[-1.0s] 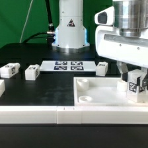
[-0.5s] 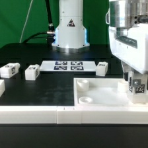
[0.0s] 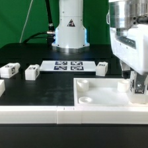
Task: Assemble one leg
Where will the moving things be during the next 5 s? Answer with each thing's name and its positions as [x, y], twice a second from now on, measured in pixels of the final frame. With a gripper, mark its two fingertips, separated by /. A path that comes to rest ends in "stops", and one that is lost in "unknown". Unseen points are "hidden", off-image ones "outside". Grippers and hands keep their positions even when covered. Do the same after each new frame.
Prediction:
gripper: [129, 80]/[136, 87] [124, 81]/outside [126, 82]/outside [131, 83]/outside [132, 83]/[146, 84] [132, 82]/[143, 86] [135, 82]/[140, 86] [138, 82]/[139, 86] [133, 79]/[145, 89] [129, 80]/outside [125, 83]/outside

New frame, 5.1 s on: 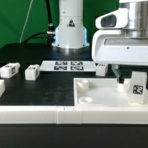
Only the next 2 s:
gripper: [124, 83]/outside [131, 84]/[146, 84] [131, 84]/[144, 85] [131, 83]/[142, 86] [135, 82]/[139, 87]

